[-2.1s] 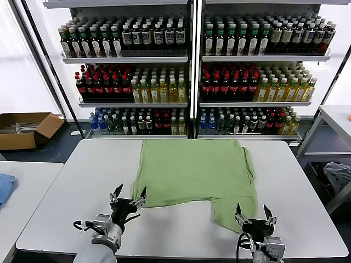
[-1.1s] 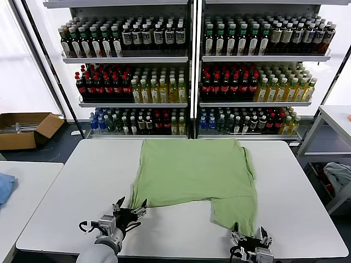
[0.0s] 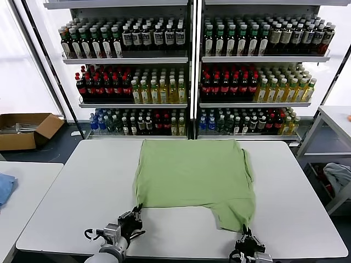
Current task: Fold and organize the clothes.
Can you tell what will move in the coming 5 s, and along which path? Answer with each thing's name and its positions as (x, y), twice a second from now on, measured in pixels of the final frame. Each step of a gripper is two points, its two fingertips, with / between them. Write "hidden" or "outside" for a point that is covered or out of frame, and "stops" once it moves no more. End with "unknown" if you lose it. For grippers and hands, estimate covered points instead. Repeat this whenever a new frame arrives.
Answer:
green polo shirt: (197, 178) (196, 171) (195, 165) (194, 162) (194, 161) (194, 161) (194, 161) (194, 161) (194, 161) (195, 162) (194, 165)
robot's left gripper: (140, 208)/(142, 208) (140, 185)/(141, 185) (144, 166)/(145, 166) (146, 160)/(147, 160) (145, 157)/(147, 157) (136, 158)/(149, 158) (132, 166)/(151, 168) (132, 169)/(150, 170) (136, 173)/(149, 175) (142, 177)/(144, 177) (138, 175)/(139, 175)
robot's right gripper: (245, 220)/(243, 220) (250, 190)/(248, 190) (247, 165)/(246, 165) (239, 153)/(238, 153) (238, 152)/(232, 152) (248, 154)/(230, 151) (259, 168)/(238, 165) (259, 176)/(239, 173) (253, 181)/(242, 179) (247, 183)/(245, 183) (251, 185)/(249, 185)

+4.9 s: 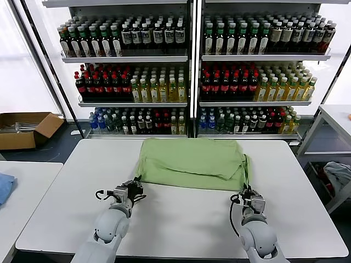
green polo shirt: (194, 164) (195, 172) (196, 193) stops
robot's left gripper: (139, 175)/(140, 175) (133, 188)/(134, 188) (133, 217)/(137, 217) (124, 202)/(143, 205) (129, 170)/(150, 175) (135, 157)/(154, 161) (134, 157)/(151, 161) (132, 160)/(150, 164) (135, 165)/(148, 168) (141, 169)/(145, 170) (145, 164)/(147, 165)
robot's right gripper: (249, 184)/(248, 183) (256, 202)/(254, 201) (266, 218)/(257, 217) (290, 194)/(264, 190) (268, 153)/(246, 154) (249, 139)/(230, 140) (239, 144)/(222, 144) (234, 148)/(217, 148) (231, 152)/(219, 152) (227, 155)/(225, 155) (226, 148)/(225, 148)

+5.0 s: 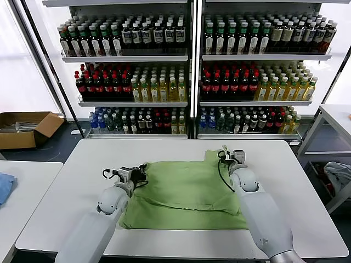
green polo shirt: (195, 195) (194, 194) (193, 197) (193, 203) (195, 207) (196, 208) (196, 208) (196, 208) (196, 208) (189, 207) (152, 199)
robot's left gripper: (145, 164)/(147, 165) (144, 159)/(145, 159) (144, 166)/(145, 166) (142, 176)/(144, 177) (141, 191)/(142, 191) (140, 191)/(142, 192) (134, 187)/(148, 191) (125, 192)/(146, 196) (128, 200)/(145, 201) (134, 200)/(138, 200) (91, 180)/(93, 180)
robot's right gripper: (226, 148)/(225, 148) (229, 145)/(228, 145) (241, 163)/(240, 162) (251, 178)/(250, 178) (253, 190)/(251, 190) (250, 200)/(249, 200) (260, 197)/(251, 196) (273, 187)/(249, 184) (274, 185)/(248, 182) (274, 183)/(248, 180) (273, 179)/(247, 176)

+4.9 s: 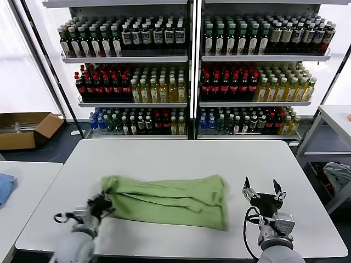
green polo shirt: (166, 202) (94, 187) (115, 190) (118, 190) stops
robot's left gripper: (108, 186)/(109, 186) (42, 162)/(44, 162) (96, 168)/(98, 168) (132, 175)/(134, 175) (141, 182)/(147, 184) (143, 183)/(160, 188) (134, 160)/(154, 162) (95, 171)/(115, 170) (90, 179)/(110, 179) (90, 184)/(109, 184) (96, 185)/(106, 185)
robot's right gripper: (273, 180)/(247, 177) (272, 178)/(246, 174) (278, 182)/(251, 178) (278, 188)/(252, 184) (275, 189)/(249, 185) (273, 189)/(247, 185) (270, 186)/(245, 182) (266, 183)/(241, 180) (265, 185)/(240, 182) stops

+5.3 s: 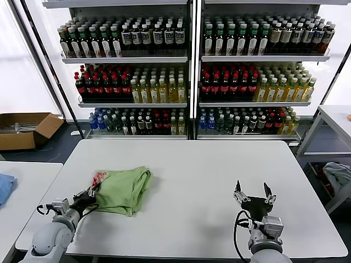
green polo shirt: (118, 191) (97, 186) (53, 172) (112, 178) (129, 184) (143, 189) (143, 189) (143, 188) (148, 188) (184, 179) (204, 175)
robot's left gripper: (96, 186)/(100, 186) (74, 176)/(76, 175) (35, 150)/(37, 150) (124, 172)/(125, 173) (162, 173)/(172, 176) (143, 162)/(163, 165) (112, 161)/(133, 161) (105, 162)/(127, 163) (104, 163)/(126, 164) (108, 164)/(130, 164) (114, 167)/(136, 167)
robot's right gripper: (264, 184)/(239, 181) (263, 180)/(238, 178) (264, 181)/(238, 178) (273, 188)/(247, 184) (268, 193)/(242, 189) (224, 184)/(203, 181) (185, 179)/(167, 179) (175, 188)/(162, 187) (173, 188)/(170, 188) (210, 176)/(209, 176) (234, 165)/(224, 167)

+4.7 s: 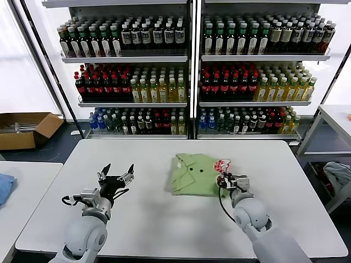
green polo shirt: (201, 175) (205, 174) (205, 174) (207, 175) (208, 176) (208, 177) (202, 177) (192, 179) (194, 182) stops
robot's left gripper: (111, 165)/(132, 165) (116, 167)/(138, 167) (117, 171)/(138, 171) (118, 172)/(139, 172) (117, 175)/(138, 175) (115, 176)/(137, 177) (117, 177)/(139, 178) (115, 177)/(137, 178) (118, 178)/(139, 179) (120, 180)/(141, 181) (120, 181)/(141, 182)
robot's right gripper: (227, 172)/(225, 173) (228, 165)/(213, 167) (227, 182)/(206, 181) (230, 194)/(210, 189) (230, 163)/(209, 161) (217, 161)/(198, 160) (210, 165)/(191, 164) (197, 171)/(179, 172) (204, 161)/(184, 163) (217, 166)/(198, 165) (219, 171)/(200, 169)

